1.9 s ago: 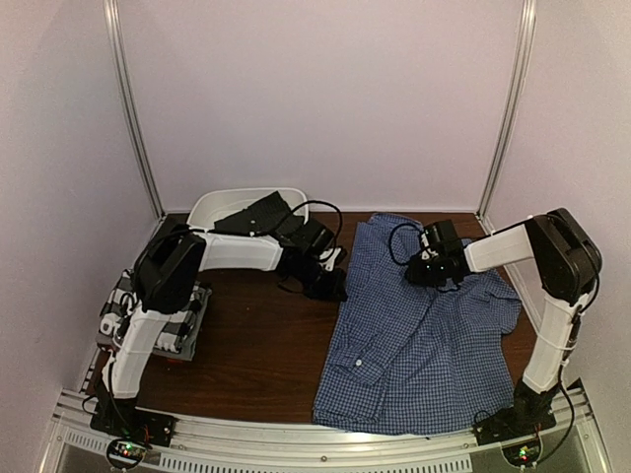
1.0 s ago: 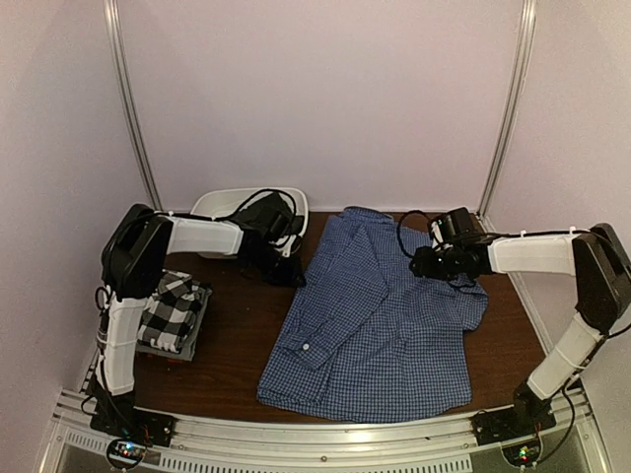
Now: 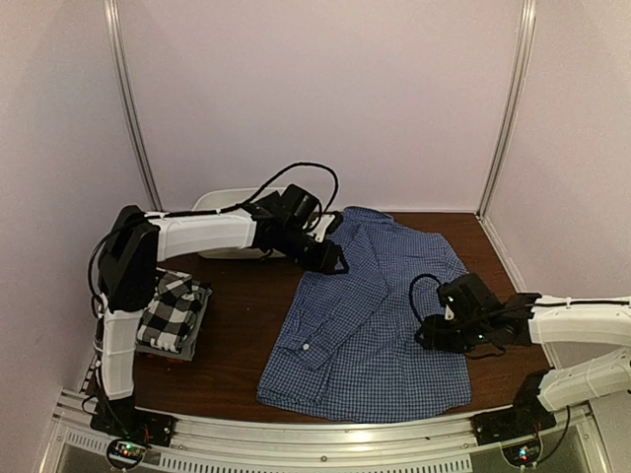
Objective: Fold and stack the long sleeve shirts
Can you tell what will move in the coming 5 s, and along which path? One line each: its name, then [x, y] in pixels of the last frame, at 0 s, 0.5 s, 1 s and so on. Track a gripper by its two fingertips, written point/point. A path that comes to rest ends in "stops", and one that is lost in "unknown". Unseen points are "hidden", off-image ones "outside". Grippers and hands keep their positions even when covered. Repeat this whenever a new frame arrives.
robot's left gripper: [332, 269]/[347, 271] [332, 277]/[347, 279] [325, 285]/[340, 287] [325, 279]/[340, 281] [324, 266]/[339, 268] [322, 265]/[337, 266] stops
robot's right gripper: [415, 337]/[434, 341] [402, 369]/[422, 371] [415, 367]/[438, 373] [445, 319]/[464, 332] [463, 325]/[476, 341] [478, 326]/[479, 327] [505, 259]/[505, 259] [426, 281]/[426, 281] [413, 266]/[439, 271] [463, 287]/[481, 300] [469, 296]/[481, 313]

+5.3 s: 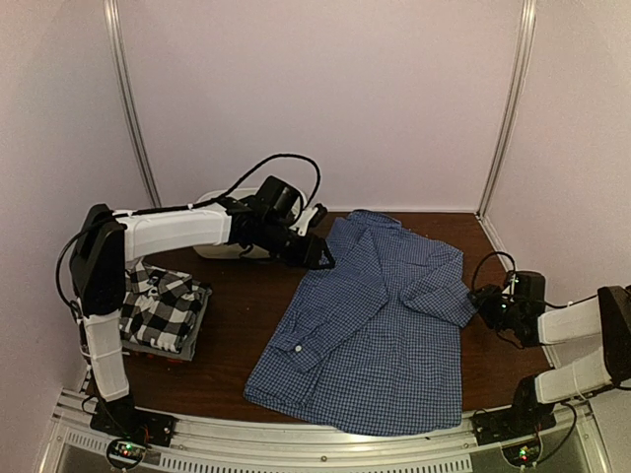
blue checked long sleeve shirt: [373, 329] [371, 329] [369, 329] [369, 329] [369, 329] [369, 329] [367, 330] [362, 326] [360, 324] [359, 319] [358, 314]
robot's left gripper: [319, 264]/[334, 266] [323, 267]/[338, 268] [340, 269]/[353, 271] [355, 259]/[365, 265] [368, 265]/[377, 274] [379, 277]/[381, 280] [370, 261]/[370, 261] [315, 207]/[315, 207] [287, 212]/[287, 212] [310, 172]/[310, 172] [318, 160]/[318, 160]
robot's right gripper: [469, 292]/[476, 304] [469, 273]/[469, 273] [437, 245]/[437, 245] [399, 259]/[399, 259] [386, 274]/[386, 274] [384, 274]/[384, 274] [407, 247]/[422, 246] [440, 253]/[462, 258] [436, 277]/[458, 281] [422, 335]/[442, 337] [423, 376]/[441, 375]

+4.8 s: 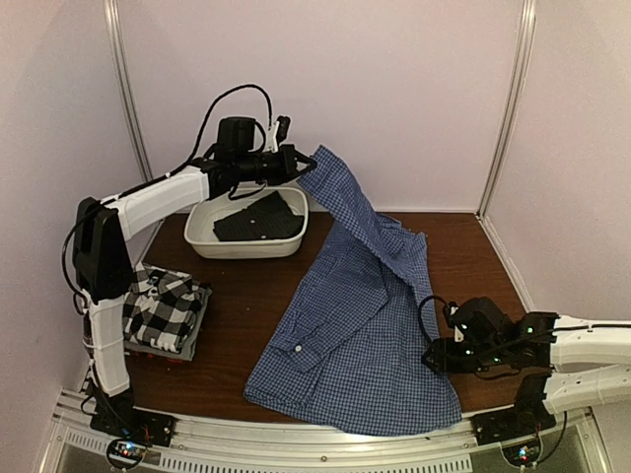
blue checked long sleeve shirt: [359, 315] [357, 313] [351, 307] [345, 299] [341, 296] [340, 296] [339, 301] [338, 311] [339, 326] stops
robot's left gripper: [315, 165]/[315, 165] [319, 156]/[319, 156] [320, 154]/[320, 154] [316, 131]/[316, 131] [309, 135]/[309, 135] [310, 132]/[310, 132] [315, 148]/[315, 148] [327, 167]/[327, 167] [343, 218]/[343, 218] [343, 264]/[343, 264] [352, 320]/[353, 320]
robot's right gripper: [422, 360]/[441, 361] [428, 392]/[444, 391] [434, 401]/[434, 401] [372, 388]/[372, 388] [327, 376]/[327, 376] [317, 376]/[317, 376] [312, 353]/[331, 353] [407, 255]/[423, 265] [420, 256]/[434, 265] [412, 256]/[425, 265] [409, 262]/[422, 270]

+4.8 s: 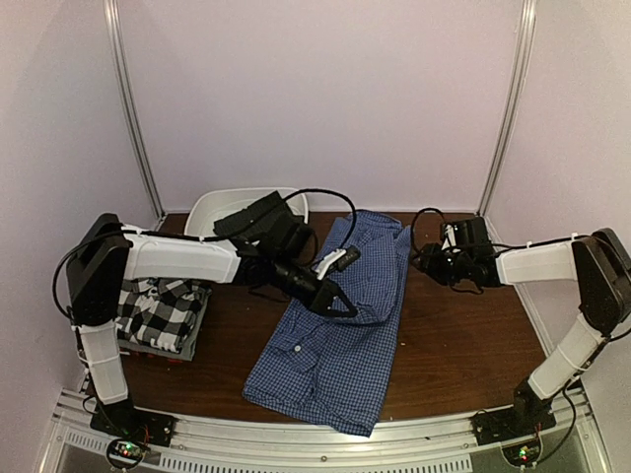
blue checked long sleeve shirt: [339, 327] [339, 327] [339, 327] [339, 327] [339, 327] [342, 337] [345, 347] stops
robot's left gripper: [354, 313]/[354, 313] [352, 330]/[354, 331] [346, 336]/[355, 341] [331, 266]/[342, 266] [338, 261]/[349, 261] [354, 304]/[365, 306] [342, 339]/[354, 342] [346, 325]/[358, 328] [345, 329]/[357, 332] stops
robot's right gripper: [410, 260]/[423, 268] [405, 264]/[418, 272] [403, 266]/[417, 273] [385, 233]/[397, 238] [382, 247]/[392, 252] [399, 262]/[408, 268] [421, 275]/[433, 282] [417, 254]/[429, 262] [415, 269]/[426, 277] [420, 263]/[421, 264] [417, 253]/[417, 253]

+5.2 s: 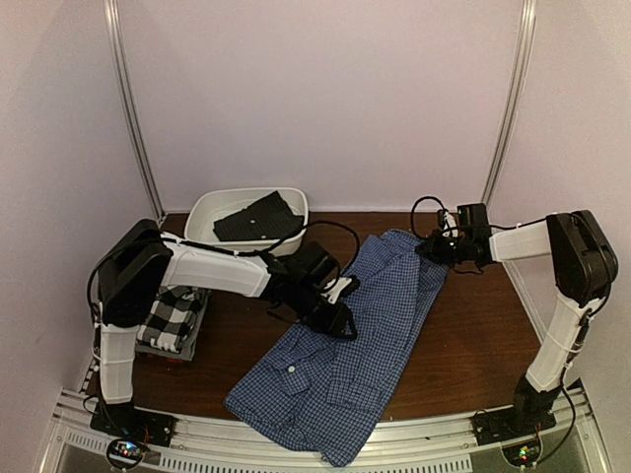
blue checked long sleeve shirt: [346, 348] [346, 348] [346, 348] [346, 348] [347, 347] [349, 345] [351, 343] [355, 339] stops
robot's left gripper: [344, 334]/[356, 337] [343, 336]/[354, 339] [342, 337]/[354, 340] [342, 338]/[354, 341] [343, 338]/[354, 341] [343, 338]/[354, 341] [342, 338]/[354, 341] [343, 337]/[355, 340] [344, 336]/[356, 339] [330, 318]/[342, 321] [288, 308]/[300, 310]
robot's right gripper: [416, 249]/[416, 249] [407, 244]/[407, 244] [417, 252]/[429, 259] [419, 253]/[432, 262] [440, 264]/[452, 275] [408, 254]/[419, 261] [395, 261]/[401, 266] [404, 258]/[411, 265] [411, 304]/[417, 311] [420, 276]/[428, 283] [430, 296]/[439, 304]

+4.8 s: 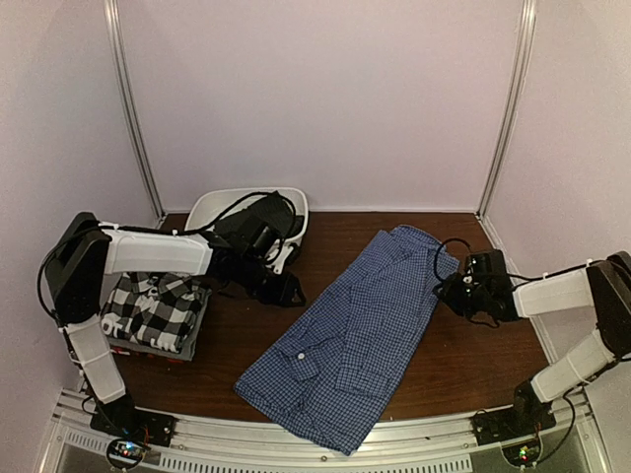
blue checked long sleeve shirt: [355, 339] [358, 333] [363, 324] [366, 318] stops
robot's left gripper: [293, 302]/[305, 304] [283, 308]/[295, 310] [287, 308]/[299, 309] [291, 314]/[303, 315] [294, 331]/[305, 332] [292, 352]/[301, 354] [287, 351]/[296, 352] [299, 370]/[306, 373] [294, 367]/[302, 370] [292, 328]/[302, 328] [299, 336]/[309, 335]
robot's right gripper: [433, 289]/[442, 297] [432, 292]/[434, 293] [413, 252]/[417, 254] [420, 257]/[431, 263] [407, 306]/[419, 311] [404, 353]/[414, 357] [399, 399]/[409, 402] [404, 381]/[414, 386] [417, 359]/[429, 367] [419, 357]/[431, 367] [411, 346]/[422, 356]

